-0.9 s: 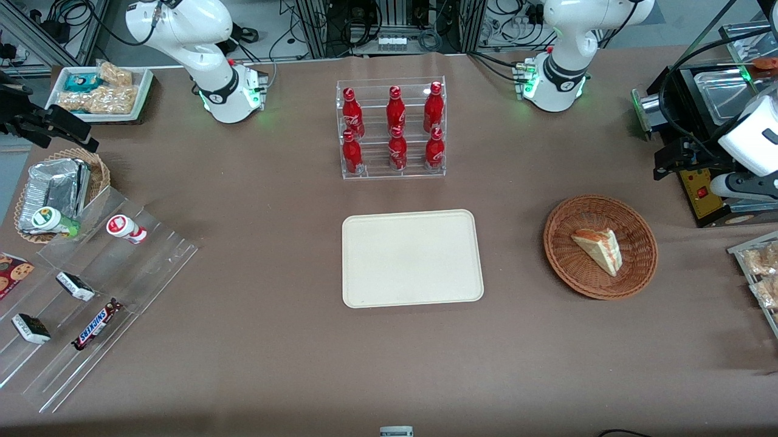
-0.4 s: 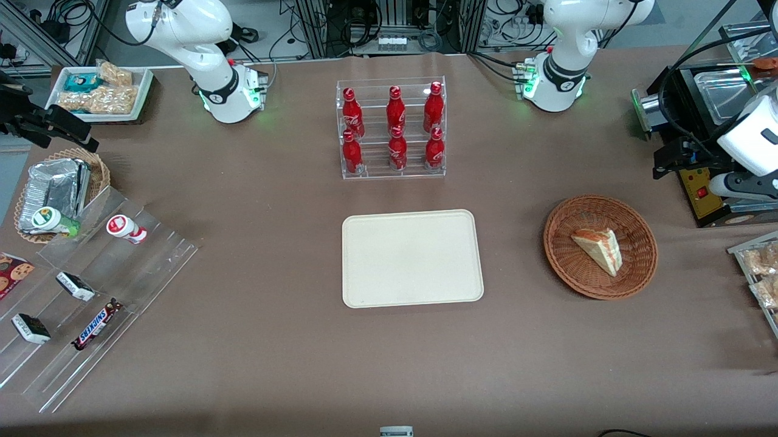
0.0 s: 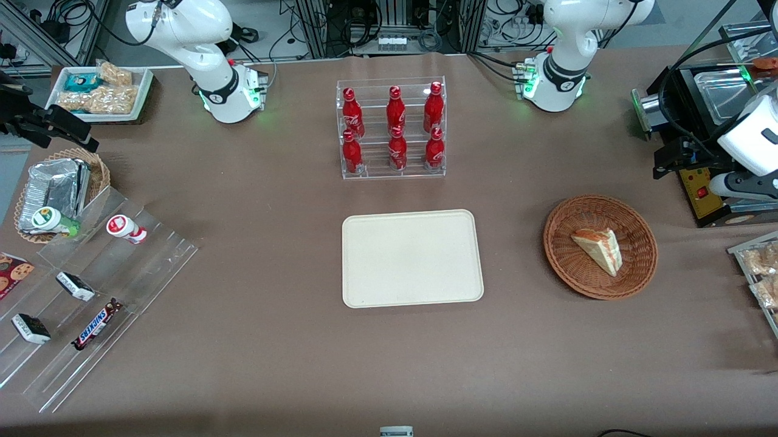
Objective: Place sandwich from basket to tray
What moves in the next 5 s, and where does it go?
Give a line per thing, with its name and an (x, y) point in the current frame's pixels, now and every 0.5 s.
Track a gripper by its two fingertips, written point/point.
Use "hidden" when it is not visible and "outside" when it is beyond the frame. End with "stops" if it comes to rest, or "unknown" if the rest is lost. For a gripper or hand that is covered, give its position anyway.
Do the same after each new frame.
triangular sandwich: (601, 249) (601, 249) (601, 249) (600, 250) (600, 251) (599, 252) (535, 255) (468, 259) (412, 261) (405, 262) (405, 262)
gripper: (657, 174)/(709, 179) (661, 180)/(711, 183) (631, 219)/(671, 216) (608, 236)/(637, 218) (601, 251)/(617, 224) (598, 249)/(605, 236) (572, 254)/(578, 247) (470, 251)/(474, 249) (406, 245)/(411, 244) (403, 248)/(408, 247) (387, 253)/(415, 245)

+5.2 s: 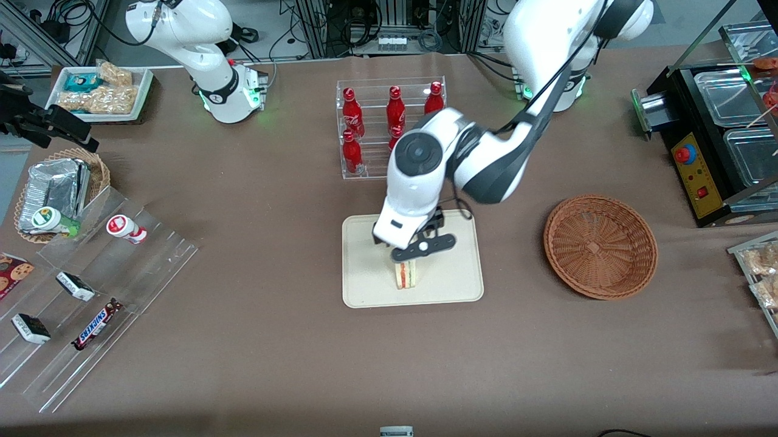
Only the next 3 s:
gripper: (390, 244)/(426, 234) (472, 251)/(509, 234) (564, 245)/(602, 227) (630, 209)/(674, 199) (652, 184)/(702, 183) (657, 176)/(708, 176) (660, 175)/(711, 174)

